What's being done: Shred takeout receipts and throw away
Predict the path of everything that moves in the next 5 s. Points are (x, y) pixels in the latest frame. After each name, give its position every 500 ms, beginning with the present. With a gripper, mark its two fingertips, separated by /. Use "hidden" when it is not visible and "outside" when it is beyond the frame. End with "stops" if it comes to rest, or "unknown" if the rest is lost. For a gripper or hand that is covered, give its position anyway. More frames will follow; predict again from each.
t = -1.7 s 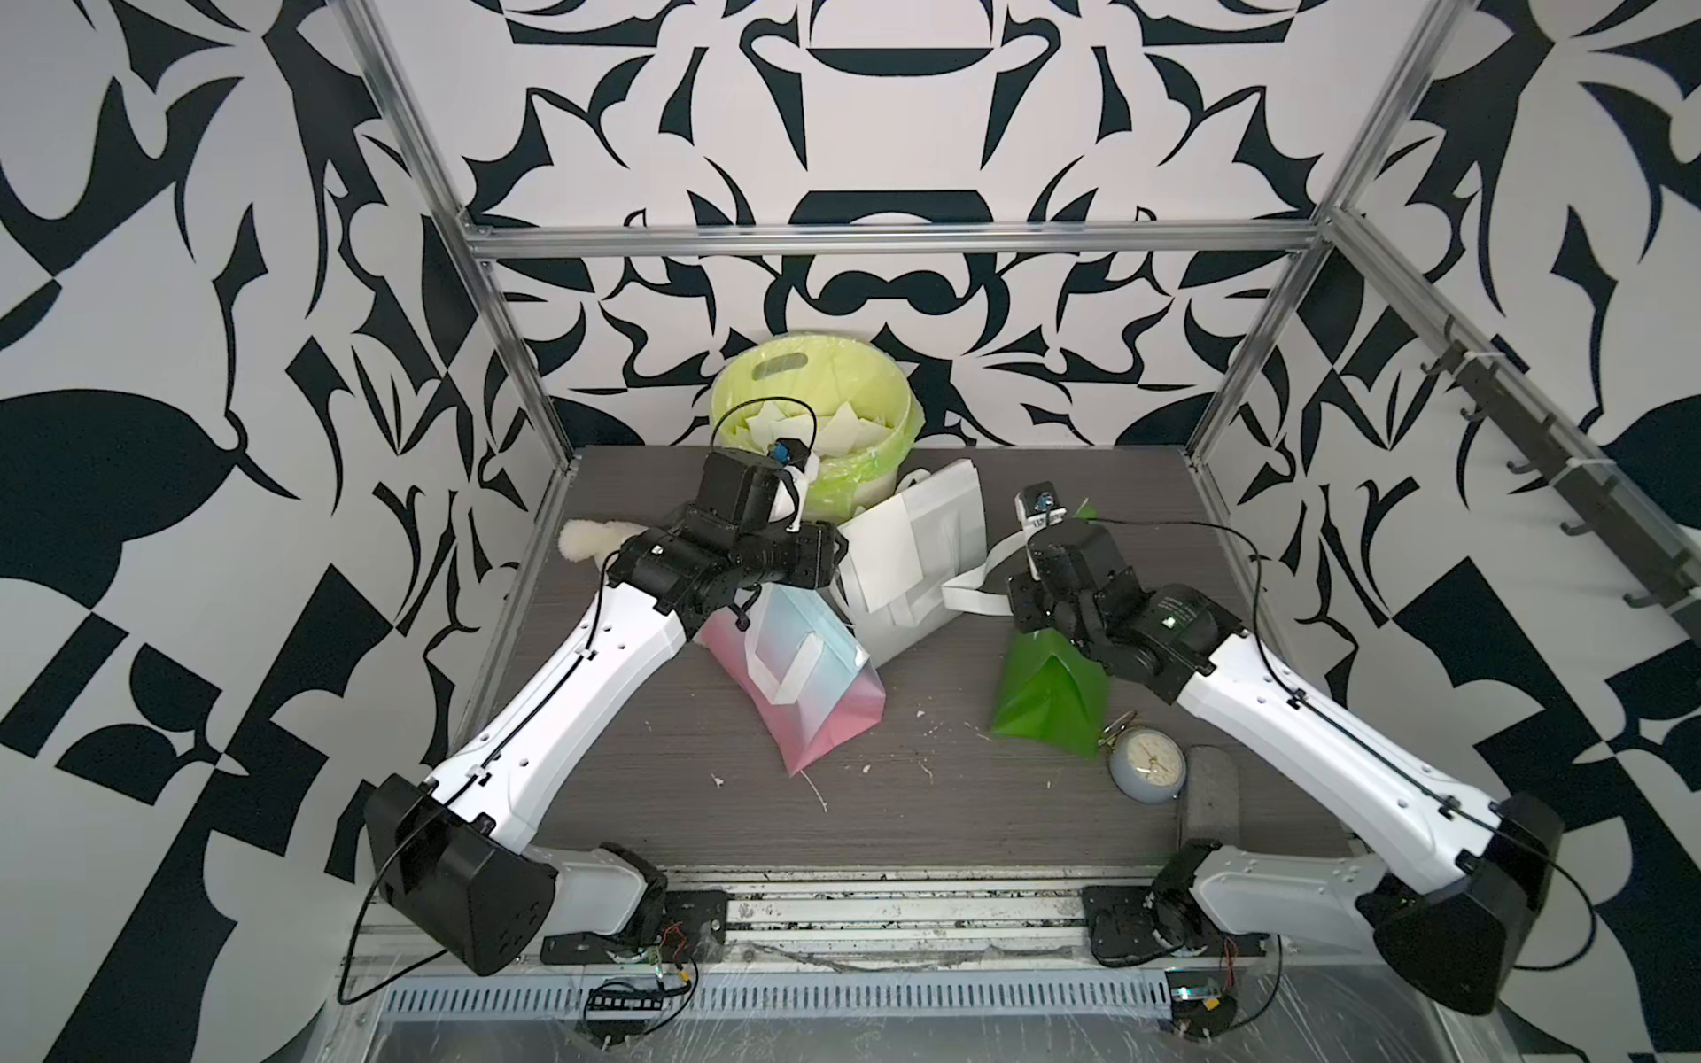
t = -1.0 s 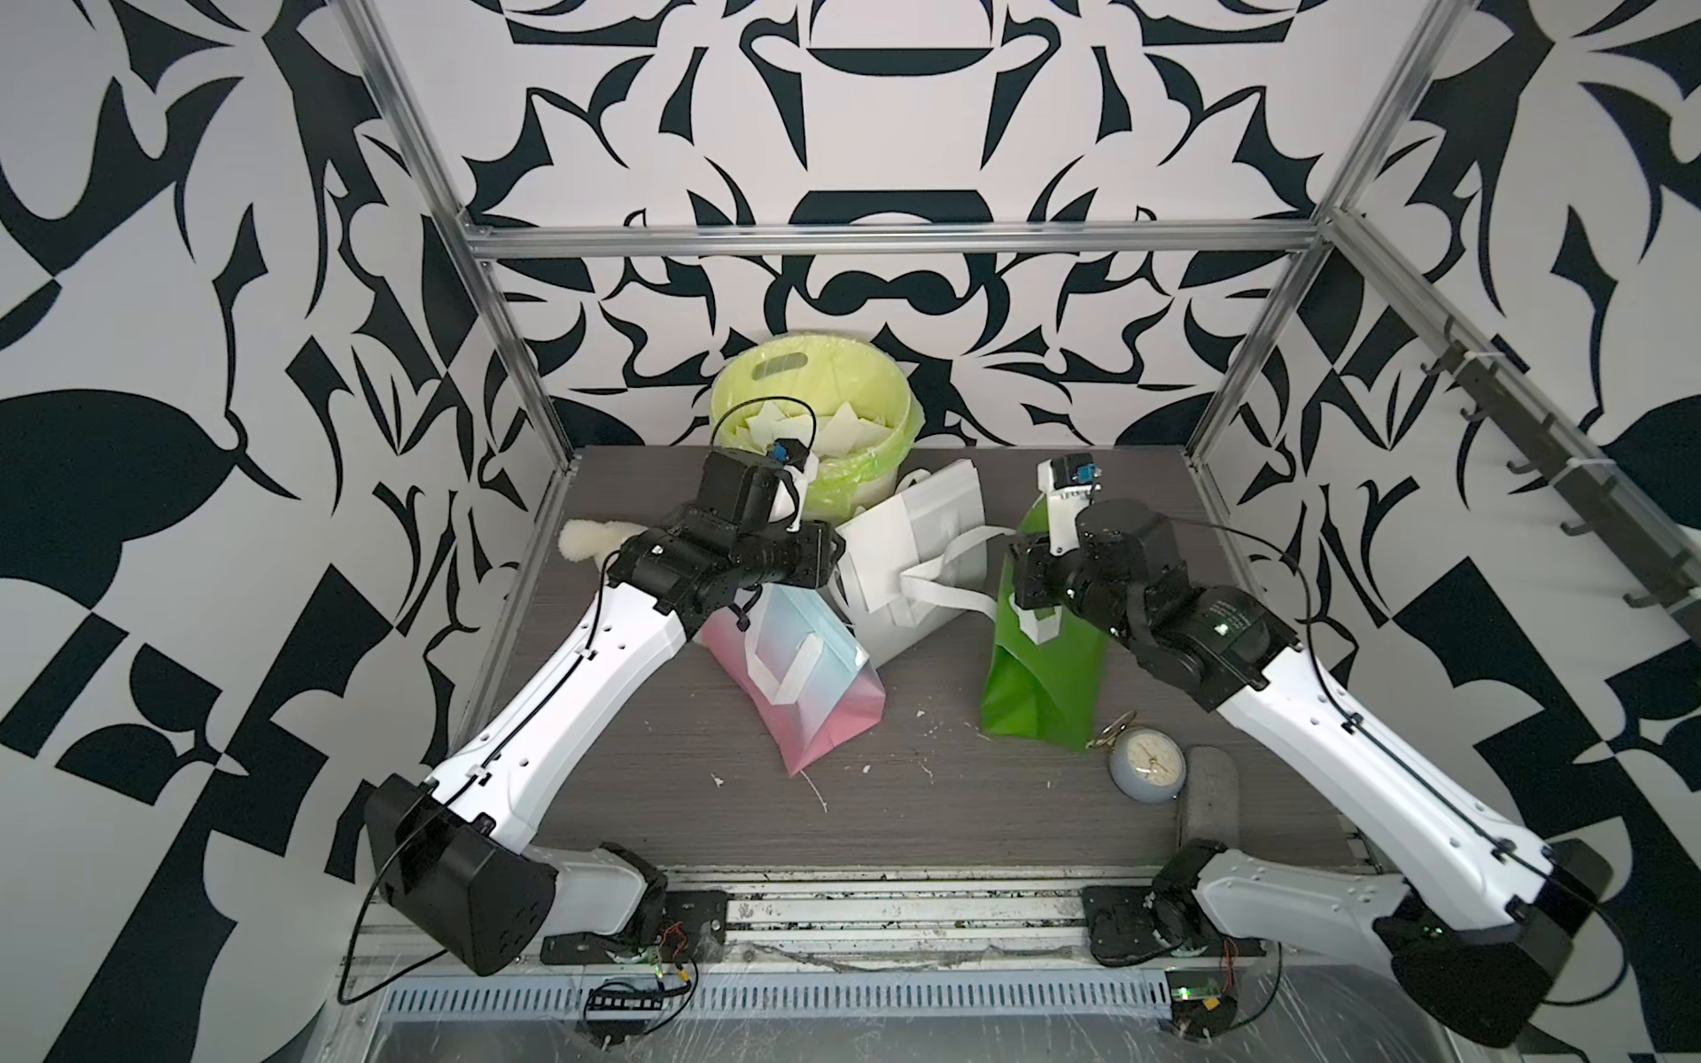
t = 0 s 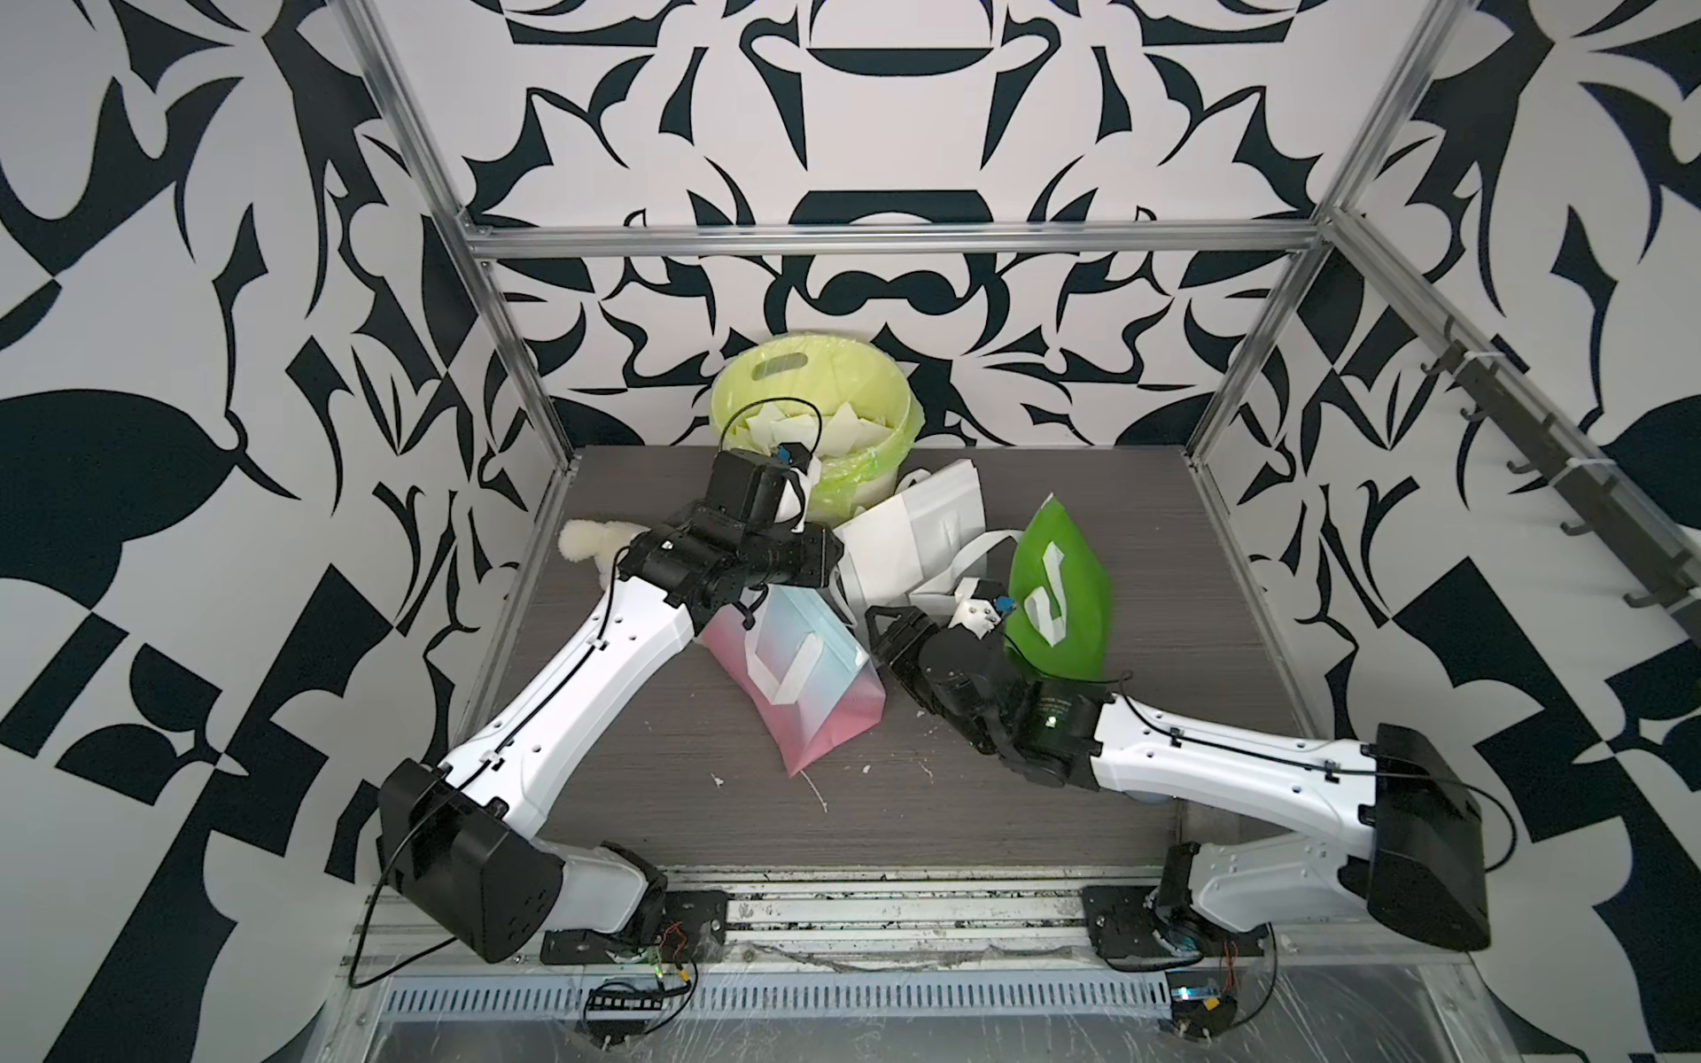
right gripper: (869, 611)/(896, 632) (869, 592)/(901, 606) (863, 588)/(899, 597) (858, 575)/(898, 587) (870, 556)/(912, 572) (880, 544)/(920, 560) (869, 529)/(911, 545) (863, 517)/(903, 529) (870, 524)/(894, 527) stops

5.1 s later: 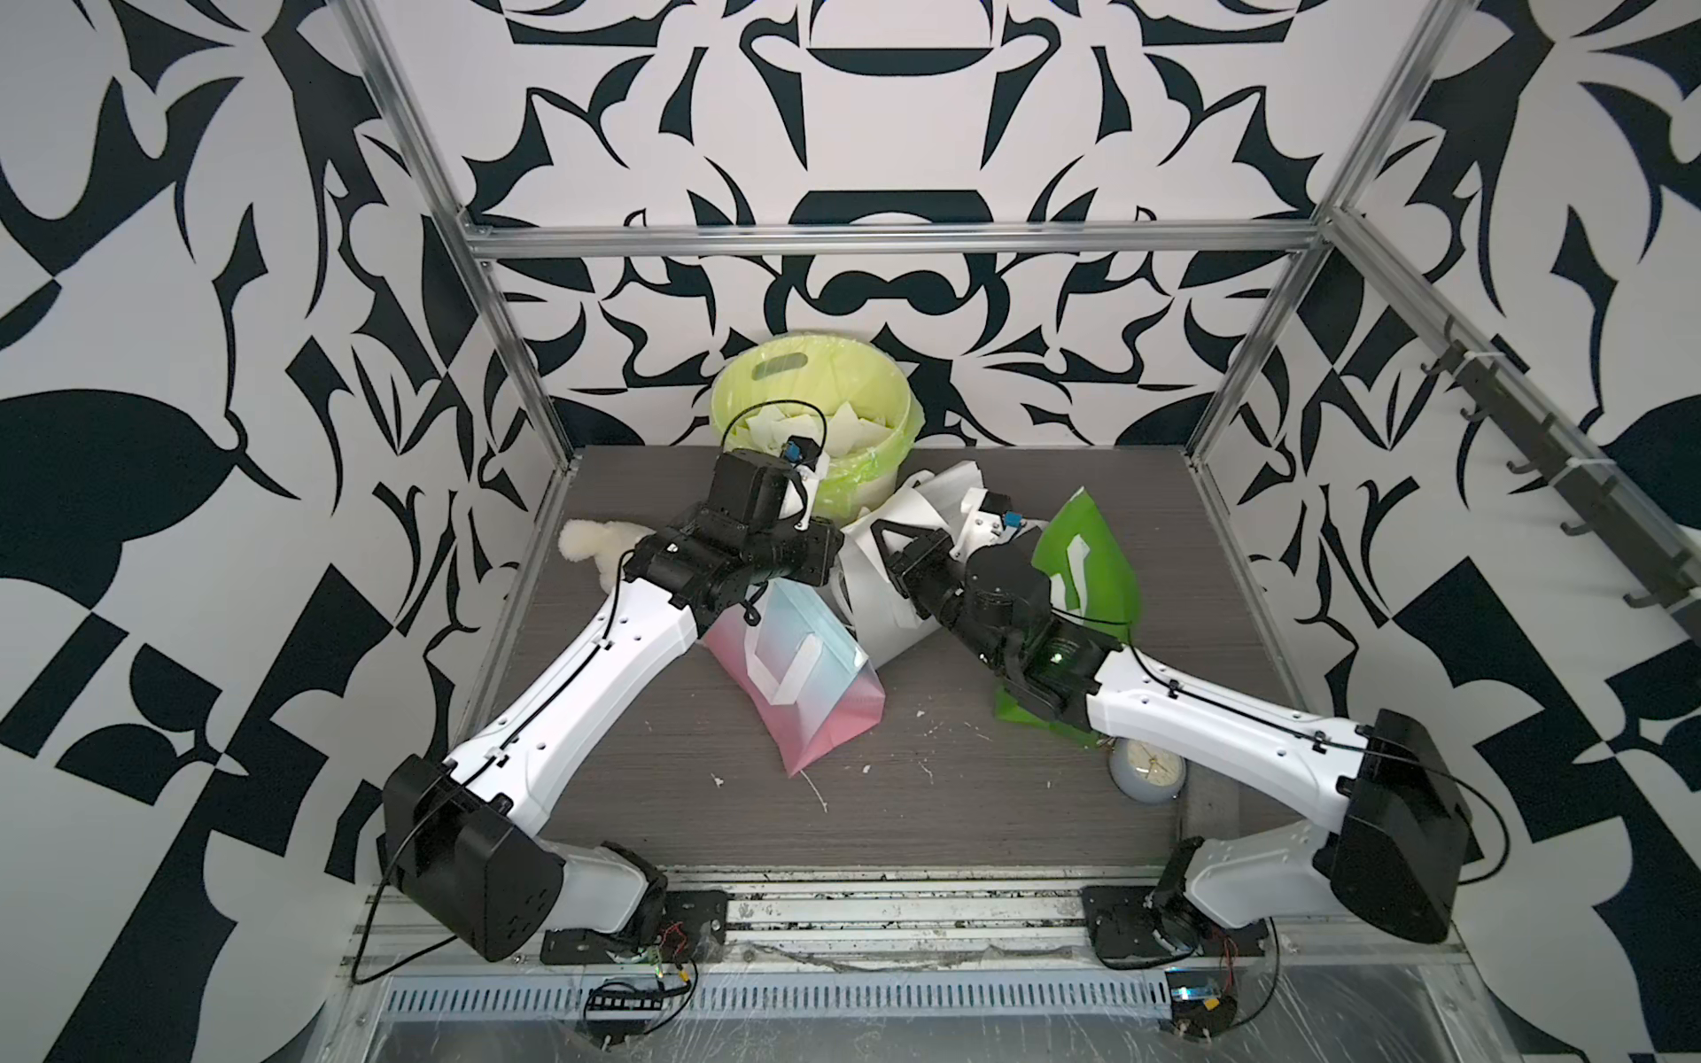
white paper receipt: (901, 537) (901, 529) (901, 526) (893, 492) (940, 502) (966, 549) (948, 582) (946, 583) (940, 589) (925, 596) (915, 596)
left gripper: (843, 537)/(843, 547) (843, 537)/(843, 547) (845, 537)/(845, 547) (840, 537)/(840, 547) (836, 532)/(845, 556) (830, 512)/(868, 555) (894, 521)/(917, 569) (930, 531)/(942, 570) (937, 542)/(942, 563) (924, 552)/(925, 563) (924, 562)/(924, 570)
right gripper: (874, 521)/(882, 521) (866, 513)/(874, 510) (866, 513)/(874, 510) (869, 492)/(877, 486) (915, 511)/(922, 505) (944, 568)/(949, 560) (922, 603)/(927, 595) (919, 603)/(924, 595) (922, 604)/(928, 596) (940, 607)/(947, 597) (953, 599)/(974, 565)

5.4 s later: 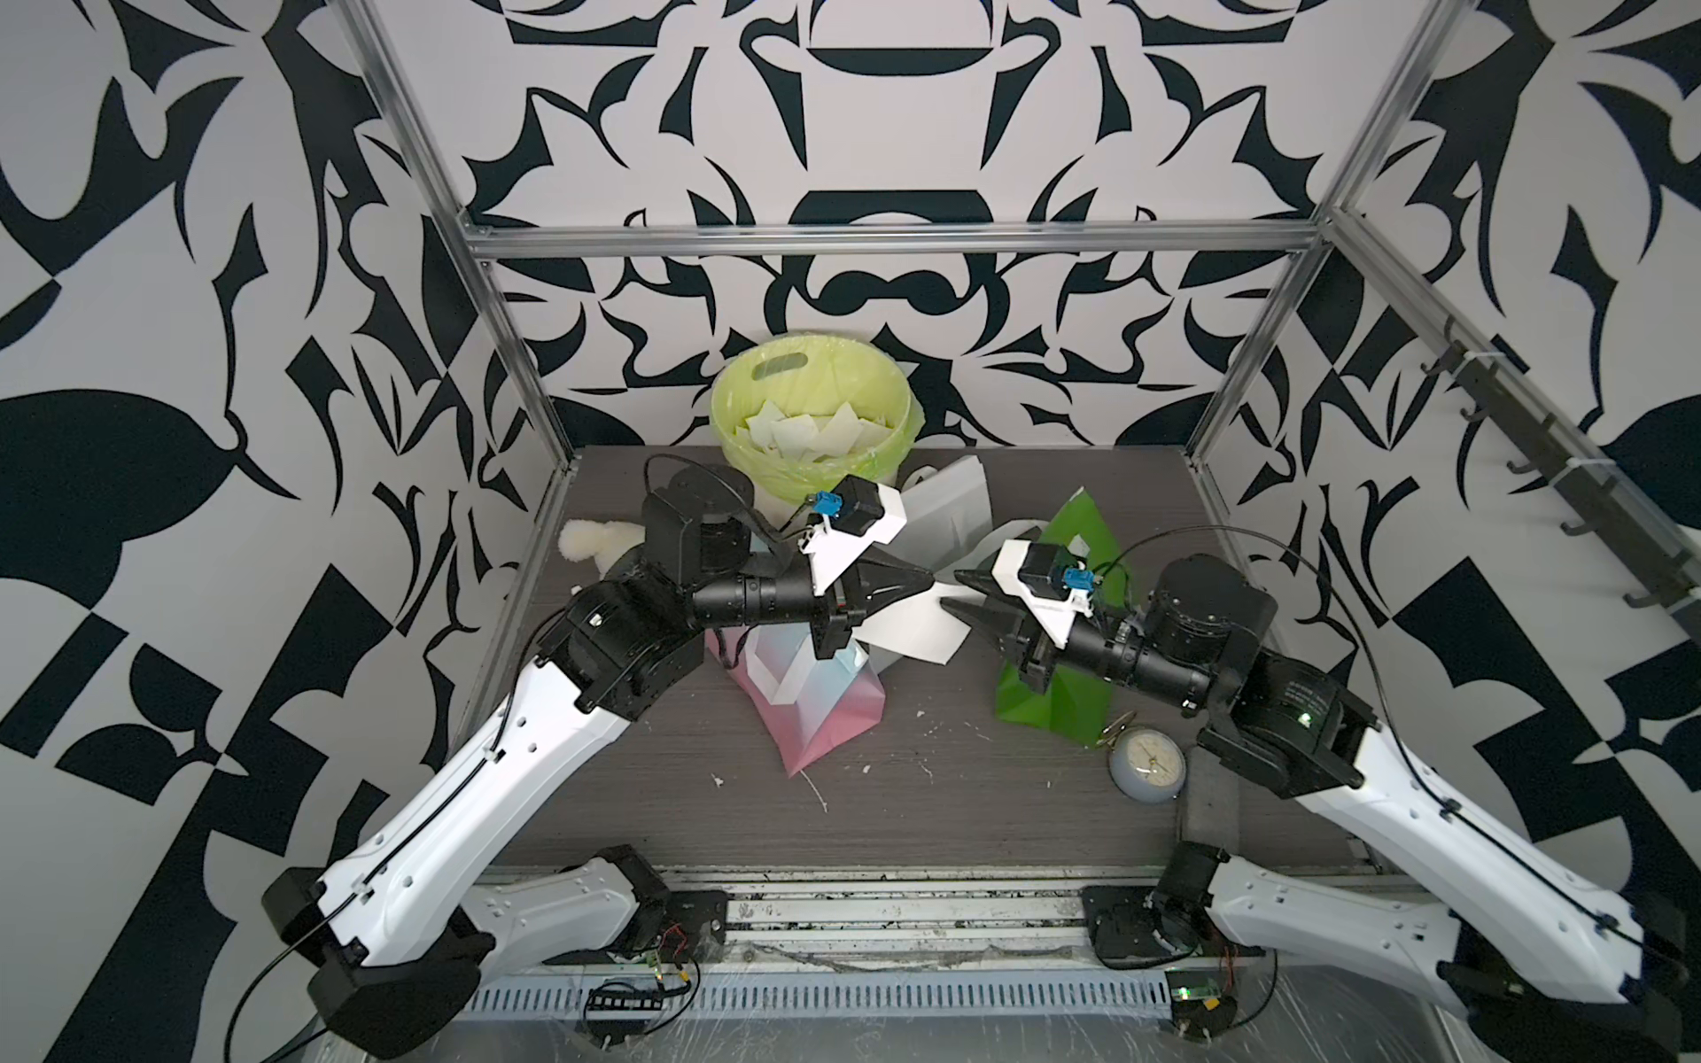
white paper receipt: (920, 622) (922, 614) (922, 625) (924, 613) (919, 598) (925, 631) (933, 639) (934, 509) (937, 438) stops
left gripper: (933, 577)/(933, 585) (938, 582)/(938, 590) (936, 585)/(936, 593) (940, 569)/(940, 577) (939, 538)/(939, 546) (892, 472)/(892, 481) (848, 411)/(849, 421) (864, 403)/(870, 411) (877, 389)/(885, 396) (886, 391)/(894, 399) (890, 391)/(898, 399)
right gripper: (938, 603)/(957, 571) (933, 617)/(949, 574) (928, 603)/(933, 593) (932, 588)/(937, 579) (933, 608)/(936, 600) (942, 635)/(945, 627) (957, 629)/(961, 621) (981, 500)/(992, 492) (994, 427)/(1004, 419) stops

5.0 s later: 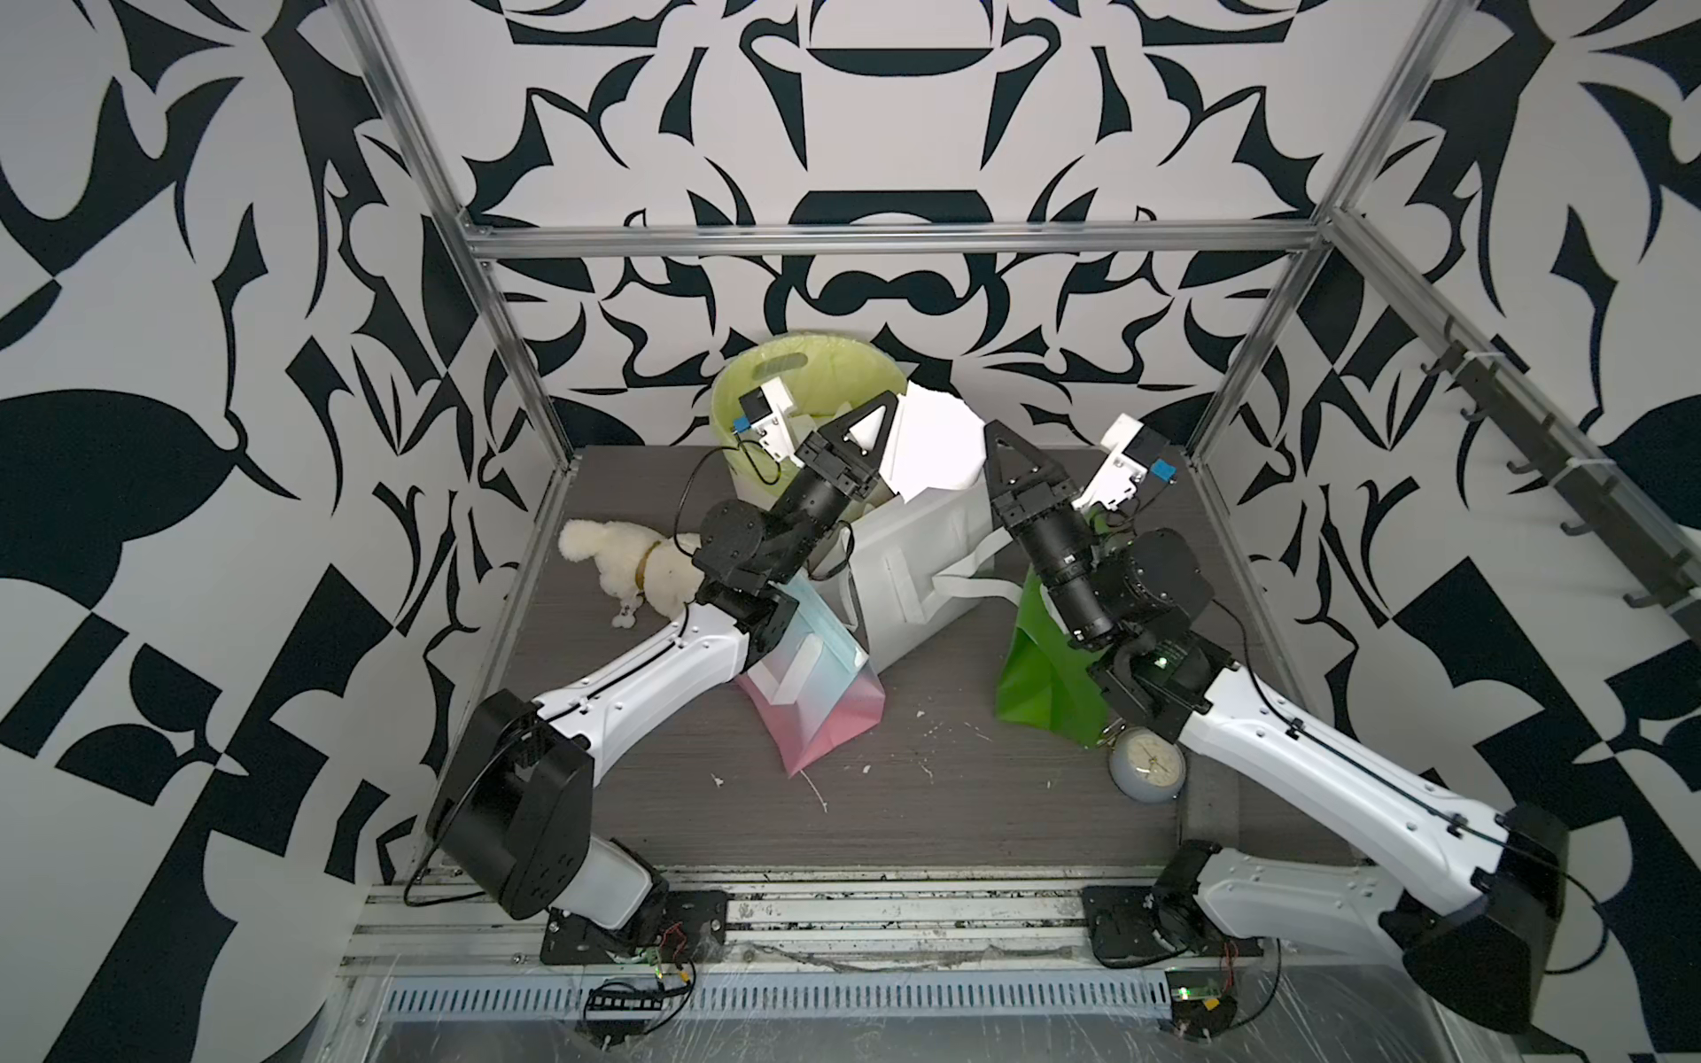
white paper receipt: (930, 441) (925, 441) (920, 444) (930, 490) (941, 537) (938, 547) (941, 555) (947, 544) (952, 539) (944, 553) (941, 550)
left gripper: (890, 391)/(898, 399) (890, 391)/(898, 399) (893, 393)/(901, 399) (929, 441)/(934, 448) (965, 489)/(967, 497) (967, 508)/(970, 516) (973, 513)/(973, 521) (968, 484)/(971, 492) (970, 478)/(973, 486) (975, 502)/(978, 510) (981, 513)/(983, 521)
right gripper: (983, 428)/(994, 420) (967, 431)/(978, 423) (957, 428)/(967, 420) (958, 484)/(981, 466) (960, 539)/(994, 513) (960, 545)/(981, 521) (967, 534)/(975, 526) (945, 561)/(951, 551) (946, 563)/(989, 521) (954, 558)/(999, 531) (949, 555)/(983, 537)

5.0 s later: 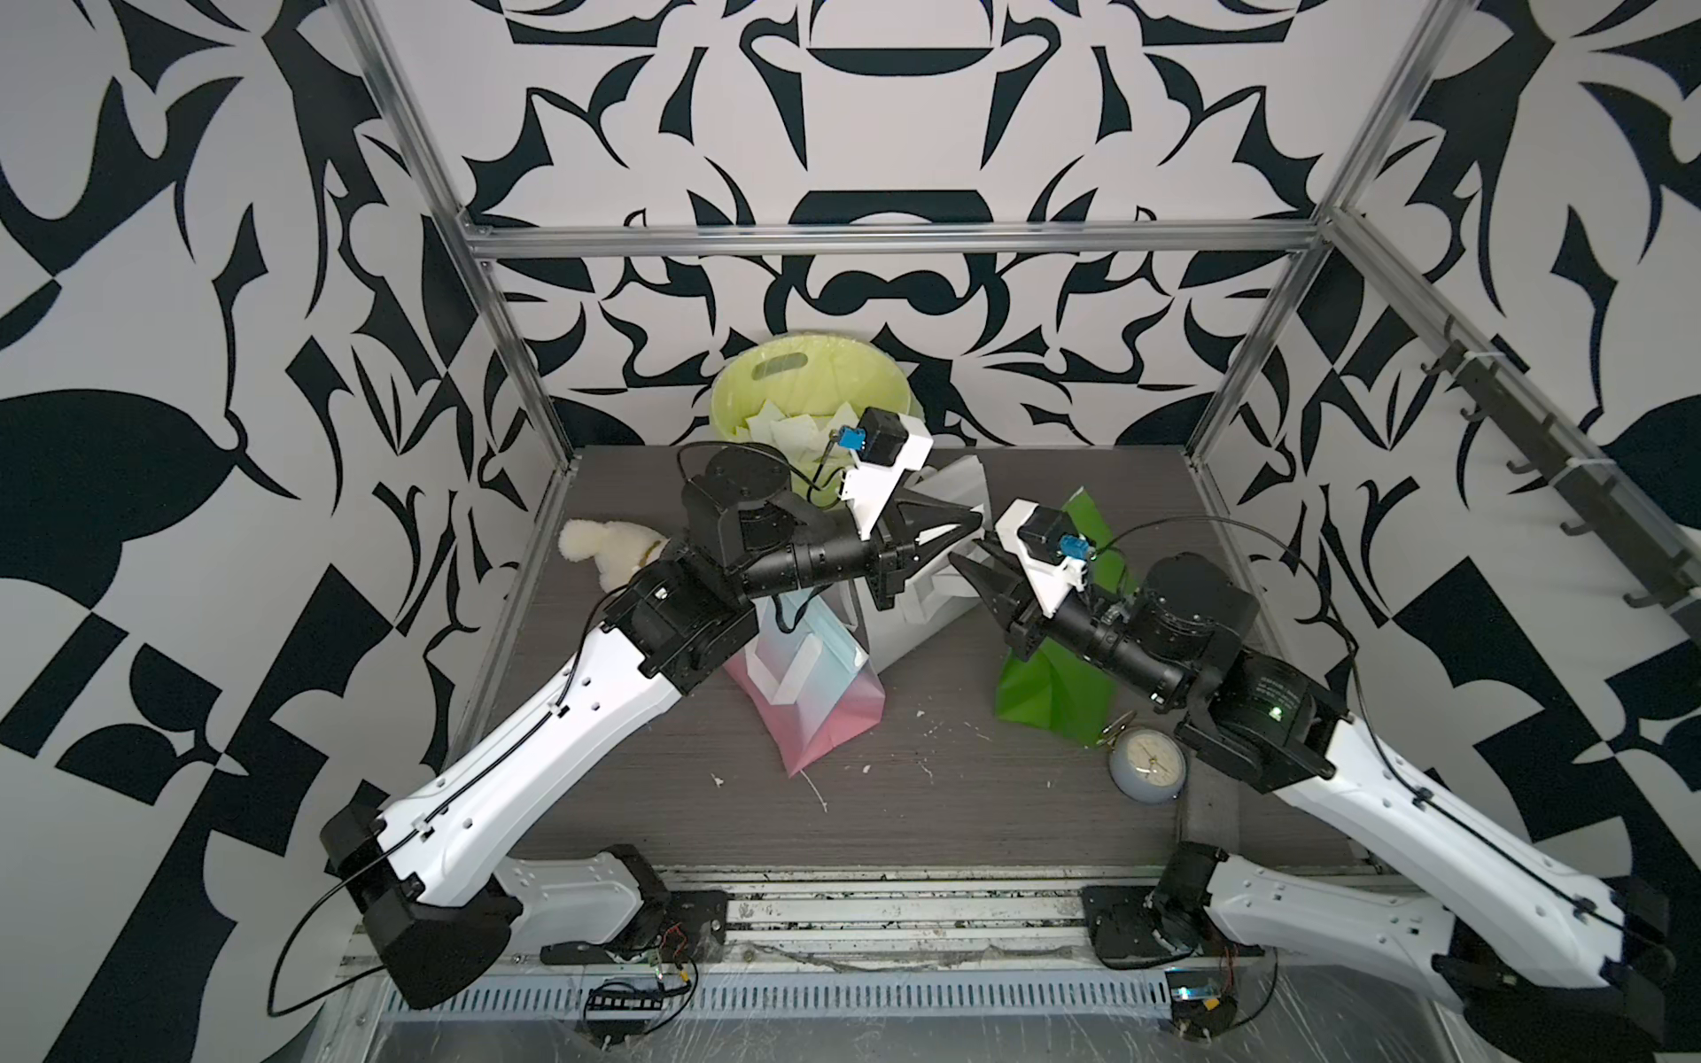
white paper receipt: (941, 550) (943, 552) (944, 557) (944, 551) (909, 545) (821, 425) (826, 402) (817, 426) stops
left gripper: (981, 513)/(983, 521) (976, 531)/(979, 539) (975, 541)/(976, 549) (978, 517)/(978, 525) (913, 458)/(913, 468) (824, 372)/(824, 383) (793, 344)/(793, 359) (794, 326)/(794, 368) (801, 324)/(792, 372) (798, 360)/(787, 411) (663, 464)/(686, 516)
right gripper: (949, 555)/(983, 537) (955, 560)/(988, 530) (959, 565)/(974, 550) (953, 564)/(959, 555) (922, 614)/(924, 606) (896, 537)/(904, 529) (872, 417)/(880, 409) (855, 394)/(882, 389) (892, 389)/(921, 382) (1034, 452)/(1076, 442) (1194, 541)/(1247, 543)

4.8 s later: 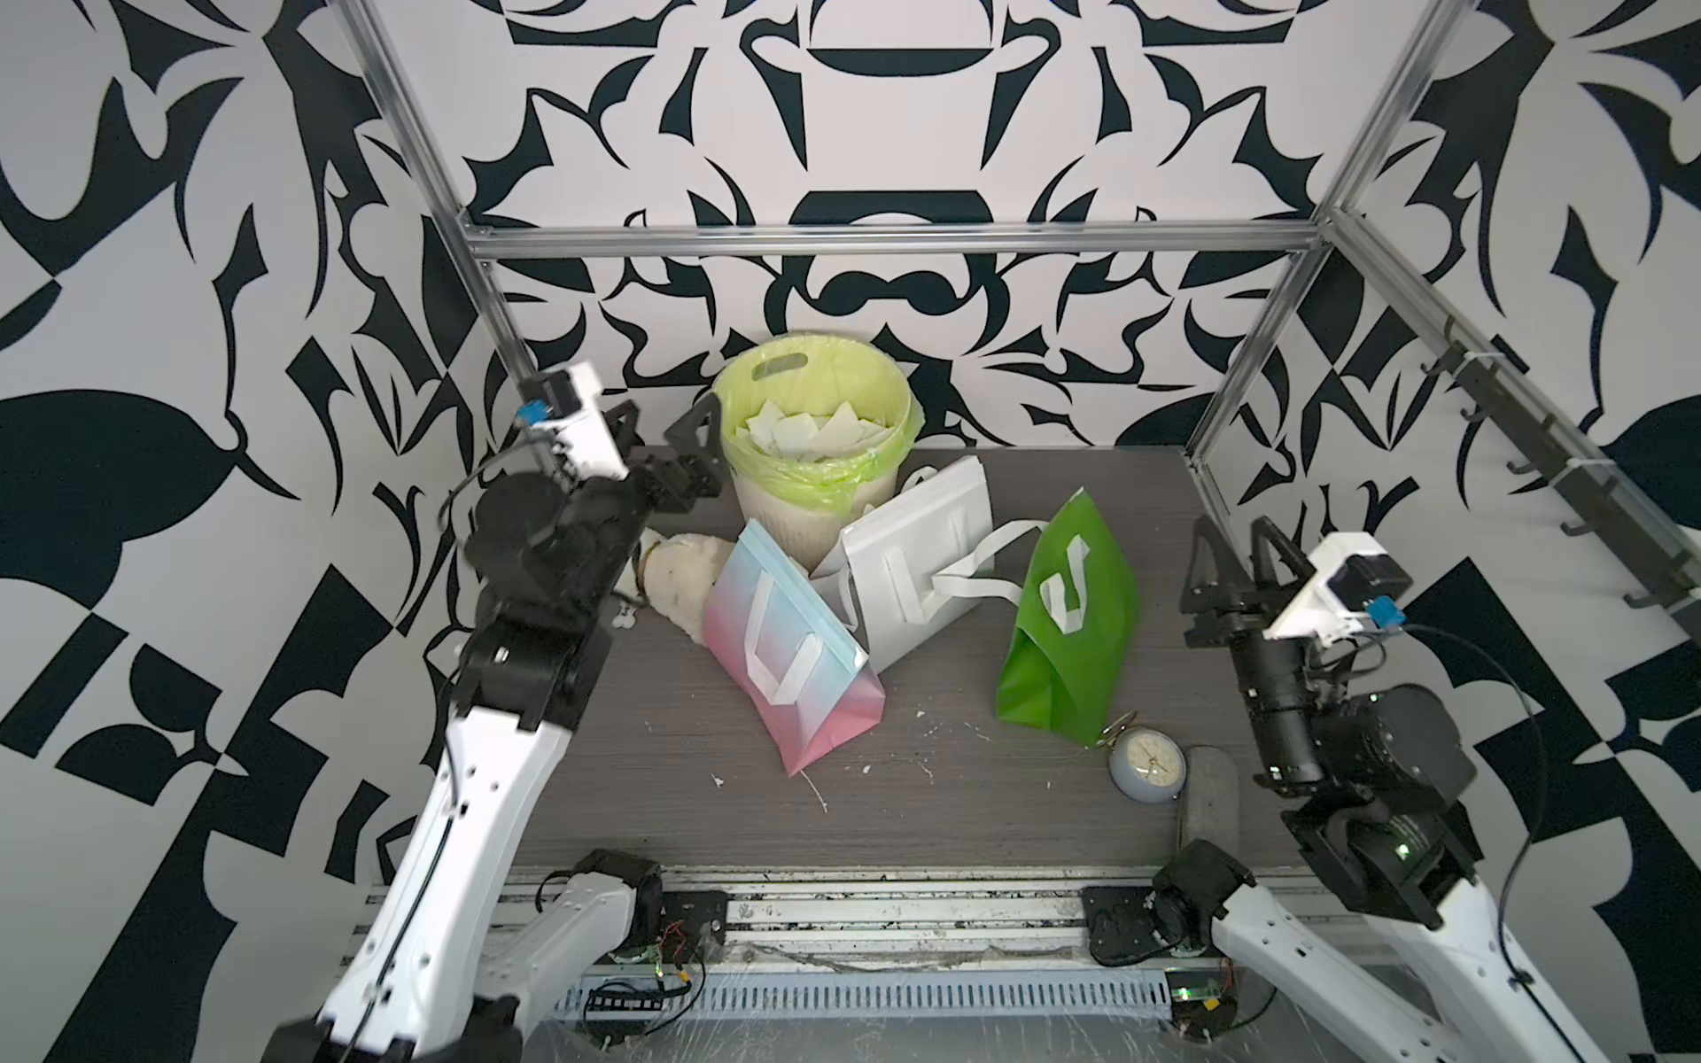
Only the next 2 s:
green takeout bag: (1068, 619) (1068, 619) (1068, 619) (1043, 612) (1023, 606)
left gripper: (712, 396)/(718, 470) (590, 566)/(638, 585) (585, 632)/(627, 659) (608, 612)/(648, 627) (627, 595)/(664, 601)
right gripper: (1201, 521)/(1260, 521) (1183, 571)/(1228, 577) (1175, 632)/(1209, 646) (1123, 622)/(1156, 635) (1082, 614)/(1114, 627)

